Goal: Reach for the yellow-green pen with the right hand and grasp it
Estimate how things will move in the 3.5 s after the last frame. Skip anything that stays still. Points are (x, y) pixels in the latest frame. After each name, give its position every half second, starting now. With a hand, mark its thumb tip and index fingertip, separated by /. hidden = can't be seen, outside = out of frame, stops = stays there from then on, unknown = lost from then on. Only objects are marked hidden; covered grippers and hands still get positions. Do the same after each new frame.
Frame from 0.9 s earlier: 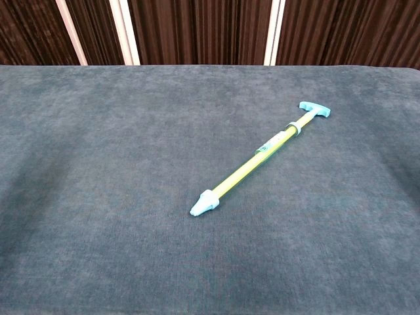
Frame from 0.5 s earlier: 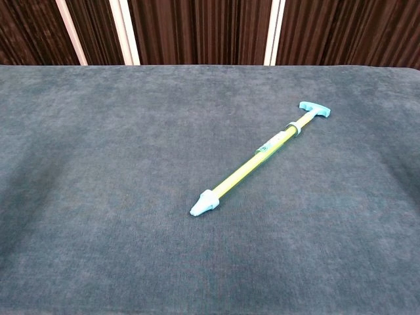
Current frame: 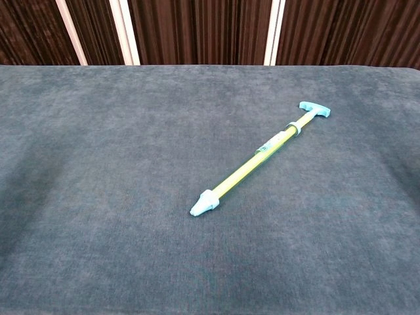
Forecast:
yellow-green pen with blue ends: (259, 157) (259, 157) (259, 157) (259, 157) (259, 157) (259, 157) (259, 157) (257, 149)
right robot hand: outside outside (384, 97)/(375, 83) (313, 142)/(292, 118) (276, 167)/(250, 141) (264, 175)/(241, 154) (254, 171)/(241, 161) (252, 160)/(239, 149)

